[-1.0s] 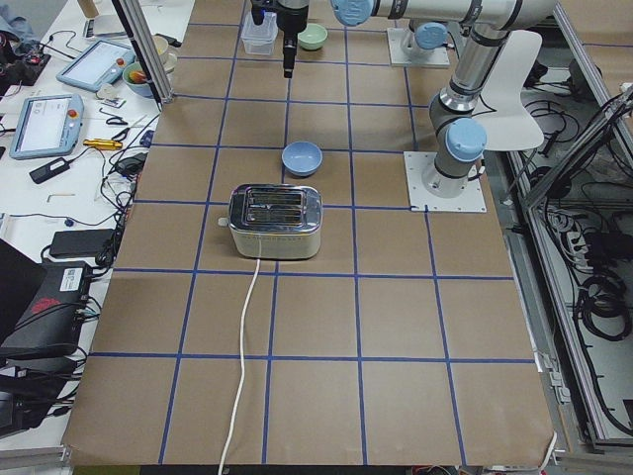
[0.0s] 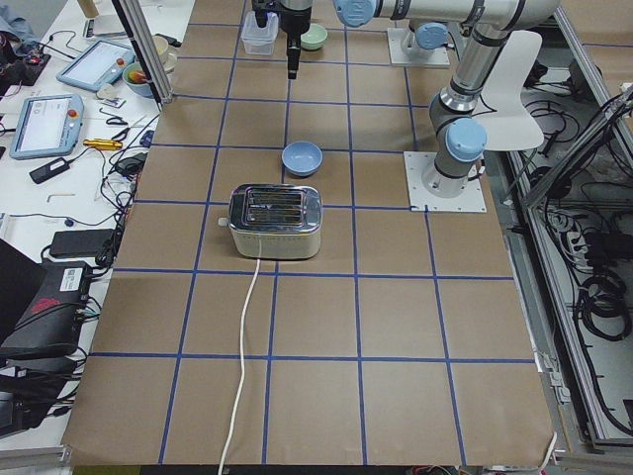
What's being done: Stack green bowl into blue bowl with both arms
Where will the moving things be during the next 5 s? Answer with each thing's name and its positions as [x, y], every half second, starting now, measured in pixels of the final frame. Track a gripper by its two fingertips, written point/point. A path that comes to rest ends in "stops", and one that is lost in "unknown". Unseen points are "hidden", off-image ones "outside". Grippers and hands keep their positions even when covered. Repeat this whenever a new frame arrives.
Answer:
blue bowl: [302, 158] [302, 158] [302, 158] [302, 158] [302, 158] [301, 157] [297, 149] [293, 141] [287, 117] [282, 92] [278, 94]
black robot gripper: [292, 79]/[293, 74] [296, 90]/[296, 84] [299, 100]/[299, 95] [303, 113]/[302, 107] [305, 134]/[304, 128] [305, 149]/[304, 144] [299, 140]/[299, 135] [293, 130]/[293, 126] [286, 107]/[286, 103] [279, 82]/[279, 79] [276, 81]/[276, 76]

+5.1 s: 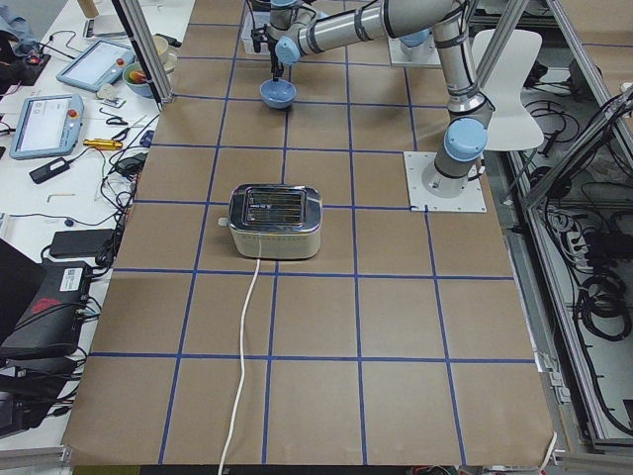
green bowl: [312, 37] [310, 34] [303, 41] [291, 53] [280, 65] [277, 75] [276, 84] [276, 90] stops

